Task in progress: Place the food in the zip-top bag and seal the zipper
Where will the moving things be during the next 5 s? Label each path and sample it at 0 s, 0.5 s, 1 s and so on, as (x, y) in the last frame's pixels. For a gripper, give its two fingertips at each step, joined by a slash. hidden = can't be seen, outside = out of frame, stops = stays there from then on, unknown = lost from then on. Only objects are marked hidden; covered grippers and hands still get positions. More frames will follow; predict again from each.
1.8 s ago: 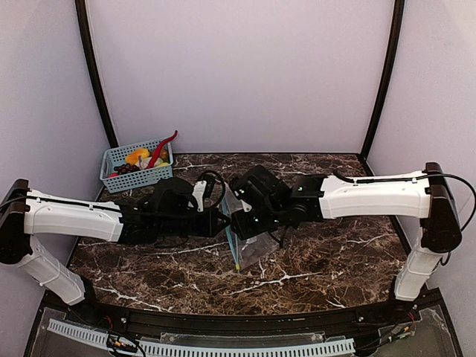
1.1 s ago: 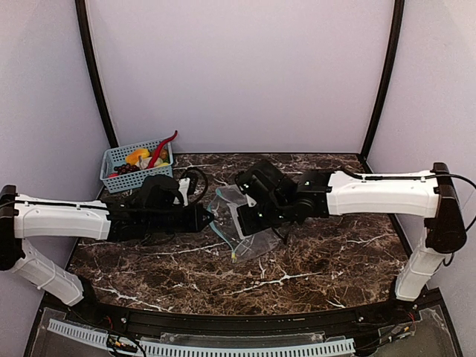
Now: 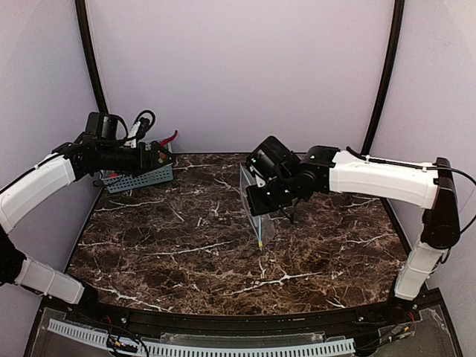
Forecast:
clear zip-top bag with blue zipper: (257, 207) (256, 210) (250, 213) (249, 216) (250, 216) (250, 208) (247, 204) (243, 208) (245, 214) (251, 224) (256, 229)
bunch of dark red grapes: hidden (126, 170) (126, 170) (126, 170) (126, 170) (121, 150) (139, 139) (196, 170) (223, 193) (223, 207) (216, 209)
left gripper: (176, 159)/(171, 156) (143, 155)/(135, 141) (135, 162)/(129, 149) (132, 167)/(132, 155) (129, 167)/(130, 161) (120, 142)/(120, 138) (142, 125)/(140, 122) (196, 148)/(194, 145) (224, 169)/(222, 166) (231, 188)/(229, 185) (227, 191)/(226, 188)
right gripper: (250, 203)/(250, 200) (248, 205)/(248, 202) (242, 208)/(242, 205) (239, 210)/(239, 207) (239, 210)/(239, 207) (243, 205)/(243, 202) (244, 204)/(244, 201) (242, 206)/(242, 203) (241, 207)/(241, 204) stops

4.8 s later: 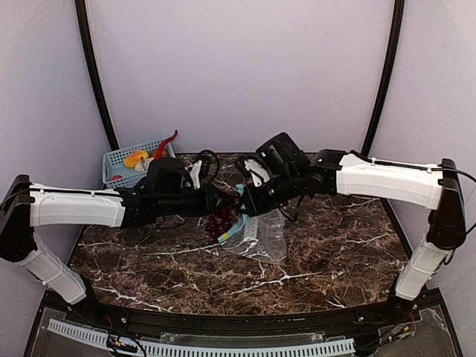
clear zip-top bag with blue zipper: (256, 230) (256, 226) (256, 222) (257, 221) (256, 221) (247, 216) (239, 210) (236, 210) (237, 211) (238, 213) (233, 217)
bunch of dark red grapes: (223, 217) (202, 191) (181, 165) (151, 152) (128, 157) (130, 164) hidden (132, 165) stops
left gripper: (235, 200)/(234, 197) (211, 173)/(210, 170) (188, 146)/(186, 143) (156, 135)/(154, 132) (133, 144)/(132, 140) (134, 139)/(131, 131) (188, 167)/(185, 162) (229, 189)/(225, 185) (229, 201)/(226, 197) (220, 212)/(219, 209) (216, 216)/(215, 214)
right gripper: (240, 210)/(240, 207) (242, 212)/(242, 209) (243, 213)/(243, 211) (245, 216)/(245, 214) (245, 217)/(245, 215) (244, 216)/(244, 214) (243, 211)/(243, 209) (239, 210)/(239, 208) (244, 204)/(244, 201) (252, 194)/(252, 191) (251, 204)/(250, 201)

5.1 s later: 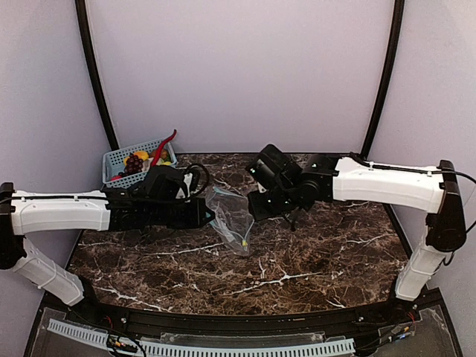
clear zip-top bag with blue zipper: (231, 219) (222, 214) (226, 210) (228, 209) (227, 208) (228, 208) (230, 210) (231, 214) stops
left gripper: (215, 216)/(214, 214) (213, 208)/(212, 207) (217, 213)/(215, 210) (221, 193)/(217, 189) (223, 192)/(219, 187) (223, 191)/(220, 186) (222, 187)/(219, 183) (213, 193)/(212, 191) (206, 205)/(206, 202) stops
right gripper: (250, 209)/(249, 206) (243, 227)/(242, 224) (242, 218)/(241, 215) (243, 218)/(242, 215) (241, 217)/(240, 214) (239, 218)/(238, 215) (238, 219)/(237, 216) (241, 217)/(240, 214) (241, 216)/(244, 212) (243, 222)/(248, 218) (250, 230)/(253, 226)

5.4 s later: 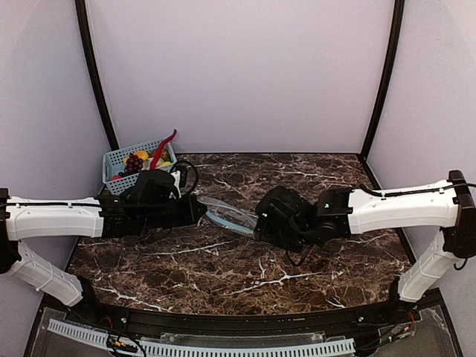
left gripper: (207, 209)/(206, 207) (208, 210)/(207, 207) (207, 212)/(206, 210) (206, 216)/(206, 214) (207, 217)/(206, 215) (206, 218)/(206, 215) (206, 218)/(205, 216) (205, 219)/(205, 217) (214, 222)/(212, 220) (204, 198)/(201, 194) (172, 164)/(166, 154)
right gripper: (254, 235)/(257, 230) (254, 236)/(256, 232) (255, 234)/(257, 231) (252, 229)/(253, 226) (245, 225)/(246, 222) (246, 225)/(247, 222) (250, 226)/(251, 223) (256, 225)/(257, 222) (258, 224)/(259, 221) stops

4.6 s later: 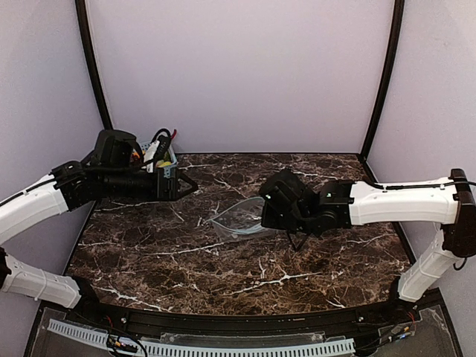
clear zip-top bag with blue zipper: (241, 220) (239, 220) (234, 221) (232, 221) (231, 222) (232, 220) (233, 218) (233, 216) (233, 212) (223, 213) (216, 221)
bunch of dark red grapes: (132, 165) (132, 165) (132, 165) (132, 165) (132, 166) (128, 163) (125, 159) (153, 164) (193, 207) (219, 221) (224, 211)
left gripper: (198, 187)/(195, 184) (162, 156)/(155, 143) (139, 158)/(133, 145) (137, 163)/(134, 150) (136, 168)/(135, 154) (132, 160)/(130, 152) (126, 150)/(125, 146) (155, 156)/(151, 152) (199, 196)/(193, 190) (228, 213)/(223, 206) (233, 201)/(228, 194)
right gripper: (262, 223)/(263, 220) (260, 222)/(261, 219) (254, 220)/(254, 217) (252, 220)/(253, 217) (250, 220)/(251, 217) (251, 219)/(252, 216) (252, 216)/(253, 213) (252, 214)/(253, 211) (250, 207)/(251, 204) (243, 204)/(244, 201) (237, 207)/(237, 204)

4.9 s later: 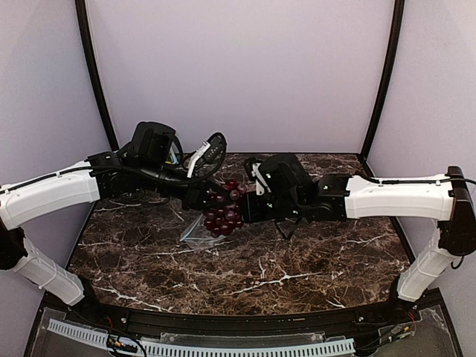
clear zip-top bag with blue zipper: (216, 221) (217, 222) (219, 224) (221, 226) (224, 227) (227, 227) (234, 225) (239, 225) (243, 231) (245, 234) (245, 234)
bunch of dark red grapes: (225, 210) (221, 216) (217, 223) (215, 229) (220, 233) (223, 235) (221, 227) (224, 225) (227, 231) (232, 237) (232, 237)
left gripper: (234, 200)/(228, 193) (228, 208)/(226, 201) (223, 216)/(224, 209) (219, 224)/(223, 217) (224, 230)/(227, 223) (228, 232)/(231, 225) (228, 223)/(230, 216) (233, 221)/(235, 215) (232, 226)/(235, 220) (224, 218)/(225, 214) (217, 237)/(216, 234)
right gripper: (237, 207)/(237, 204) (236, 208)/(236, 205) (235, 209)/(235, 206) (234, 210)/(234, 207) (235, 212)/(235, 209) (236, 212)/(236, 210) (234, 213)/(234, 210) (233, 215)/(233, 212) (236, 222)/(236, 219) stops

